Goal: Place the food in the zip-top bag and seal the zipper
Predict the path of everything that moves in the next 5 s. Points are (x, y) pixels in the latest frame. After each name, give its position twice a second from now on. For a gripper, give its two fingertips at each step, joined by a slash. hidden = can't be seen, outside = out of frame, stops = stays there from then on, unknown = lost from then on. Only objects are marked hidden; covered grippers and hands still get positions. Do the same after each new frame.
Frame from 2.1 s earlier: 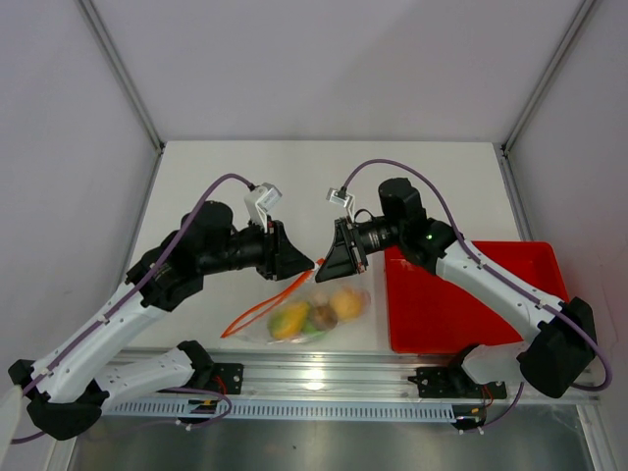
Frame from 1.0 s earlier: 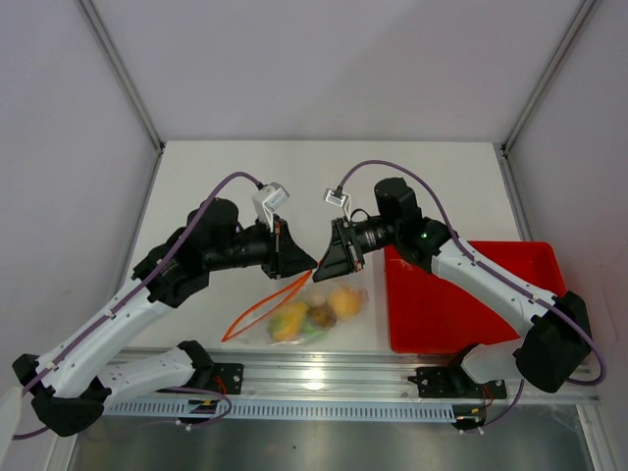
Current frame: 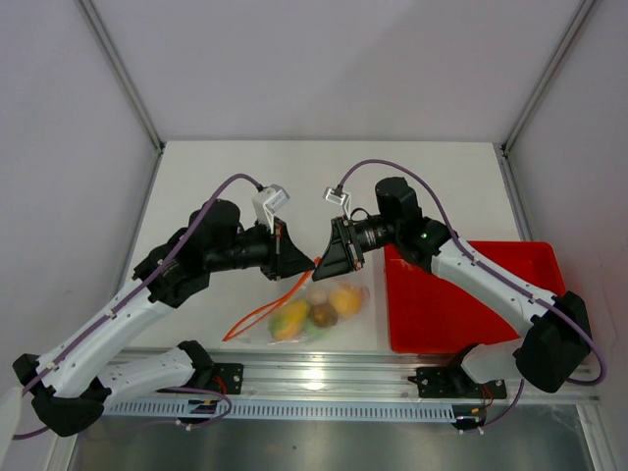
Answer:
clear zip-top bag of fruit with orange zipper: (303, 309) (309, 305) (319, 299) (320, 297) (313, 297) (301, 306) (297, 312) stops
robot's left gripper: (314, 264)/(314, 264) (312, 264)/(312, 264) (311, 266)/(311, 266) (308, 271)/(308, 271) (298, 277)/(298, 277) (293, 285)/(293, 285) (292, 290)/(292, 290) stops
robot's right gripper: (311, 277)/(311, 277) (315, 270)/(315, 270) (317, 265)/(317, 265) (320, 260)/(320, 260) (322, 257)/(322, 257) (330, 263)/(330, 263) (333, 264)/(337, 261) (328, 252)/(332, 245) (325, 267)/(324, 263) (324, 268)/(324, 267) (323, 270)/(323, 270)

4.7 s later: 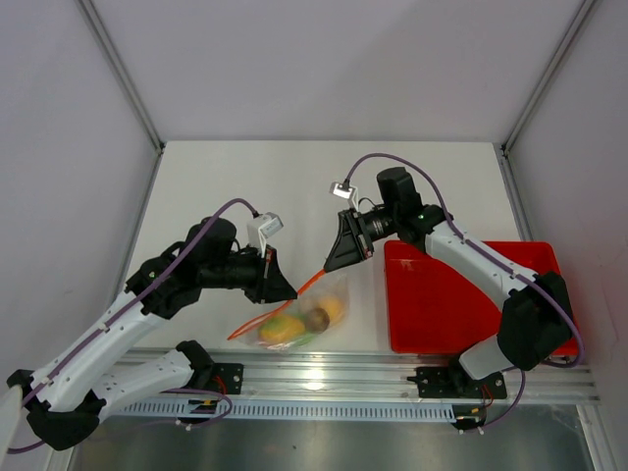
clear zip-top bag of fruit with orange zipper: (299, 315) (302, 312) (310, 309) (313, 307) (312, 305) (312, 305) (313, 307) (321, 305) (325, 303) (322, 304) (317, 293)
robot's left gripper: (296, 294)/(296, 294) (295, 291)/(295, 291) (291, 290)/(291, 290) (288, 294)/(288, 294) (287, 294)/(287, 294) (287, 294)/(287, 294) (286, 294)/(286, 294) (276, 293)/(276, 293) (266, 293)/(266, 293) (251, 294)/(264, 298) (210, 270)/(245, 272)
robot's right gripper: (324, 269)/(324, 269) (326, 269)/(326, 269) (342, 256)/(342, 256) (339, 260)/(345, 251) (314, 259)/(319, 243) (302, 291)/(303, 280) (303, 288)/(303, 288) (322, 279)/(322, 279) (324, 275)/(324, 275) (322, 276)/(322, 276) (311, 263)/(311, 263)

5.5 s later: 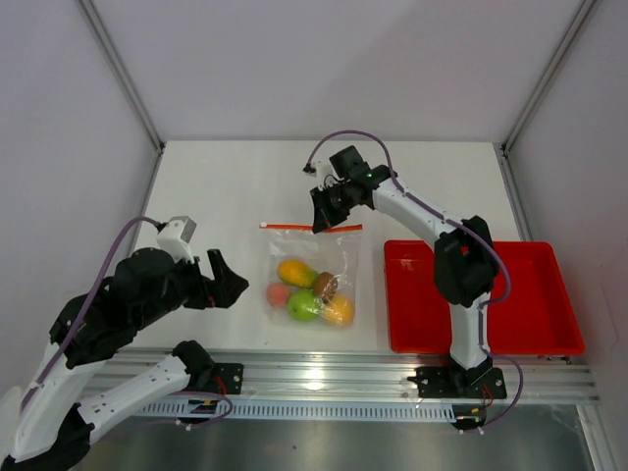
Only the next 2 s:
clear zip-top bag of fruit with orange zipper: (312, 275) (306, 261) stops
robot's left gripper: (212, 279)/(246, 280) (216, 289)/(248, 288) (226, 287)/(257, 287) (235, 288)/(265, 288) (262, 291)/(289, 289)
robot's right gripper: (315, 232)/(315, 232) (312, 222)/(312, 222) (310, 227)/(318, 225) (310, 206)/(335, 199) (336, 243)/(370, 231)

